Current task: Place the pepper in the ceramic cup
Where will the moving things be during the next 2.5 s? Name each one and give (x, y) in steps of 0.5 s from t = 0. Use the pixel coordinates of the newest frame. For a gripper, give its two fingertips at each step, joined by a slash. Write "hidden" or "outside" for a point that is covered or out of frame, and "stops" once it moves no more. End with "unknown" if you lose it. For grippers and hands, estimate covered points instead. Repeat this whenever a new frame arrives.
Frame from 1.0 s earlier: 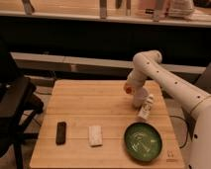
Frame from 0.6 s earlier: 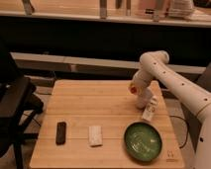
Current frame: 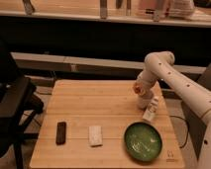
small red pepper: (137, 89) (141, 90) (141, 90) (142, 90) (143, 91) (144, 92)
robot's right gripper: (139, 93)/(138, 92) (142, 94)/(140, 92) (145, 96)/(138, 89) (146, 96)/(139, 89) (150, 97)/(138, 86) (152, 98)/(136, 83)

